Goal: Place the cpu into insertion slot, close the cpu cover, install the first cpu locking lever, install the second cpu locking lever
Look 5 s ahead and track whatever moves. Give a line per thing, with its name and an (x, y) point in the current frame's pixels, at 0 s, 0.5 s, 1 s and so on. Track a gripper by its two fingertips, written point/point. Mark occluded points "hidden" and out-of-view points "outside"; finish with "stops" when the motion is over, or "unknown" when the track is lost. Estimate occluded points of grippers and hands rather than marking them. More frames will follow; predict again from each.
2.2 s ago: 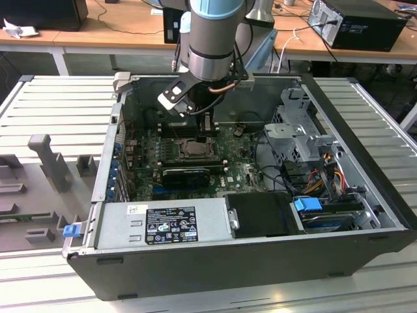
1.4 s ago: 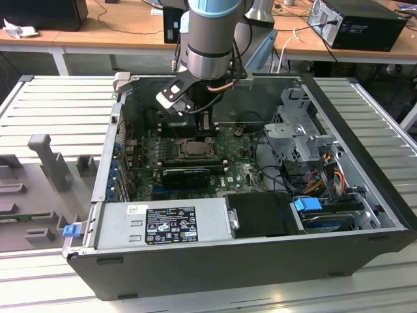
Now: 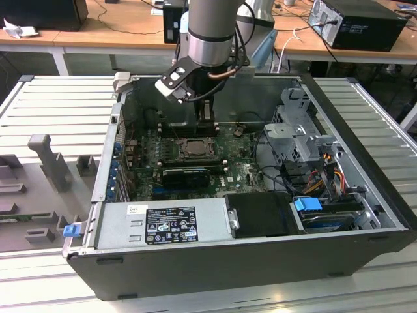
gripper: (200, 133)/(200, 133) (200, 130)/(200, 130) (201, 126)/(201, 126) stops

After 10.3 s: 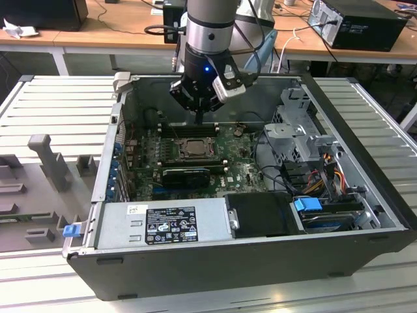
gripper: (198, 124)/(198, 124) (198, 124)/(198, 124) (198, 124)/(197, 124) (198, 124)/(197, 124) (198, 124)/(197, 123) (198, 123)/(197, 123) (198, 123)/(197, 123) (193, 123)/(192, 123) (188, 123)/(188, 123) stops

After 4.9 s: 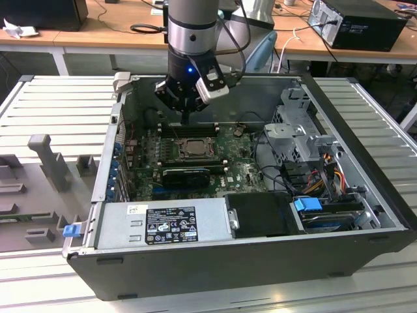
gripper: (185, 124)/(185, 124) (184, 124)/(184, 124) (183, 124)/(183, 124) (182, 124)/(182, 124) (181, 124)/(181, 124) (180, 124)/(180, 124) (177, 124)/(176, 124) (175, 124)/(174, 124) (175, 124)/(175, 124) (174, 125)/(174, 125) (171, 127)/(171, 127)

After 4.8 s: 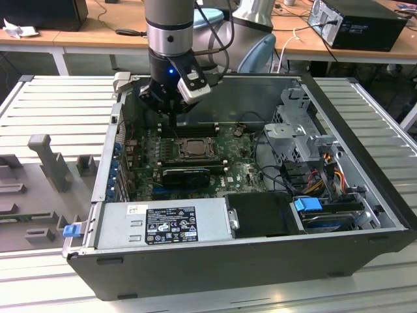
metal cpu locking lever: (171, 127) (171, 127) (171, 127) (171, 127) (172, 127) (175, 127) (179, 126) (184, 127) (190, 131) stops
gripper: (173, 127)/(173, 127) (167, 127)/(167, 127) (162, 127)/(162, 127) (161, 124)/(161, 124) (163, 123)/(163, 123) (167, 123)/(167, 123) (174, 123)/(173, 123) (181, 123)/(181, 123) (187, 123)/(187, 123) (189, 122)/(189, 122) (191, 124)/(191, 124)

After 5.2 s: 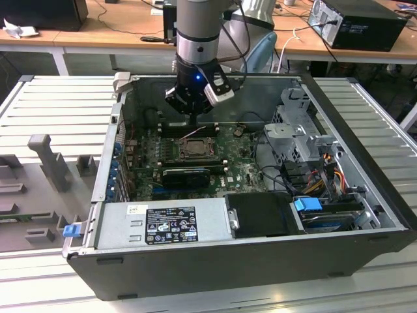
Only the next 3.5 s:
gripper: (193, 125)/(192, 125) (194, 127)/(194, 127) (195, 127)/(195, 127) (196, 128)/(196, 128) (197, 129)/(197, 129) (199, 130)/(199, 130) (201, 132)/(201, 132) (202, 134)/(201, 134)

